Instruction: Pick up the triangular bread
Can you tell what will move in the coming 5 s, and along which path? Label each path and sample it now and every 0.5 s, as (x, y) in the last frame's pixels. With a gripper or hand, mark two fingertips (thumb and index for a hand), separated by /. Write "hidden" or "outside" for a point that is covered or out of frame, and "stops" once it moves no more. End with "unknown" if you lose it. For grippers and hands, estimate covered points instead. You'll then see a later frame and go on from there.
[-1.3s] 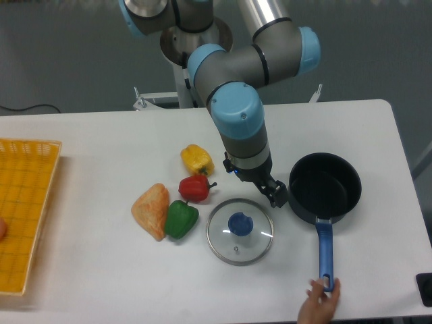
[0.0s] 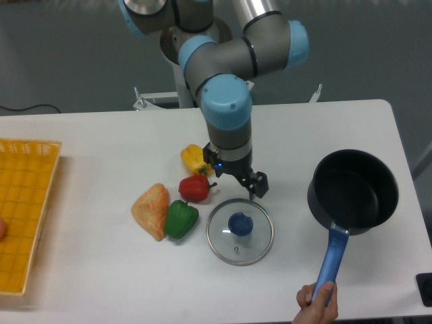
green bell pepper: (181, 219) (181, 219) (181, 219) (181, 219) (181, 219) (184, 222) (187, 223) stops
black saucepan with blue handle: (350, 202) (337, 200) (325, 197) (326, 199) (326, 200) (323, 201) (319, 201) stops
human hand: (330, 283)/(335, 284) (318, 282)/(324, 283) (306, 280)/(313, 281) (305, 280)/(312, 281) (306, 280)/(313, 281) (303, 280)/(311, 281) stops
gripper: (252, 195)/(220, 175) (219, 198)/(187, 179) (185, 201)/(153, 186) (168, 206)/(138, 190) (160, 210)/(131, 195) (169, 216)/(140, 201) (172, 217)/(144, 202) (171, 218)/(142, 203) (167, 218)/(145, 207) (158, 215)/(155, 214) (163, 214)/(160, 212)

